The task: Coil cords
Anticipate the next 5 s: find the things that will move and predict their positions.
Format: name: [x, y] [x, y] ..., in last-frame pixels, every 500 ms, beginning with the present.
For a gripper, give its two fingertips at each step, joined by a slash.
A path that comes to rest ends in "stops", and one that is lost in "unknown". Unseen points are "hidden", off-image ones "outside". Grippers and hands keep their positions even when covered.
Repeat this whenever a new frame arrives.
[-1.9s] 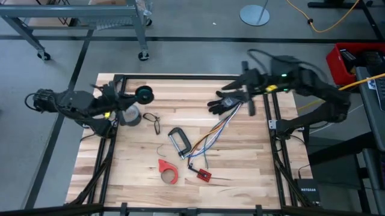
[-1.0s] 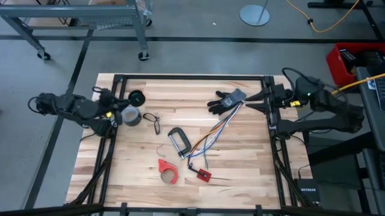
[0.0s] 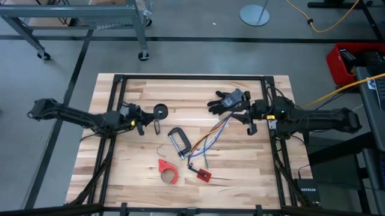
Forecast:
black coiled strap roll: [161, 112] [174, 113] [182, 119] [178, 113] [178, 117] [178, 121] stops
robot's left gripper: [159, 115]/[159, 115] [172, 118]/[172, 118] [178, 123]/[178, 123] [174, 119]/[174, 119] [173, 126]/[173, 126] [173, 127]/[173, 127] [172, 129]/[172, 129] [172, 130]/[173, 130] [170, 137]/[173, 136] [171, 133]/[172, 132] [156, 118]/[153, 120]
robot's right gripper: [229, 114]/[228, 110] [218, 116]/[218, 112] [213, 119]/[212, 116] [213, 119]/[212, 116] [213, 120]/[212, 116] [213, 120]/[212, 116] [213, 120]/[212, 116] [213, 120]/[212, 116] [212, 121]/[212, 117] [213, 120]/[213, 116] [228, 118]/[227, 114]

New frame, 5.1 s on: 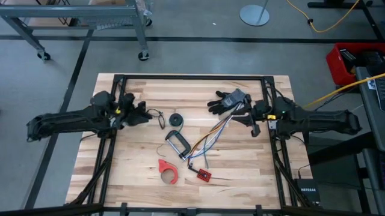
robot's left gripper: [152, 118]/[149, 121] [149, 118]/[147, 122] [147, 124]/[144, 128] [149, 117]/[148, 122] [153, 125]/[152, 129] [153, 122]/[153, 127] [152, 119]/[152, 123] stops
robot's right gripper: [231, 118]/[231, 114] [239, 119]/[238, 115] [241, 118]/[240, 114] [250, 116]/[249, 111] [256, 118]/[255, 114] [248, 122]/[247, 118] [240, 124]/[239, 120] [239, 126]/[238, 122] [237, 119]/[238, 116] stops

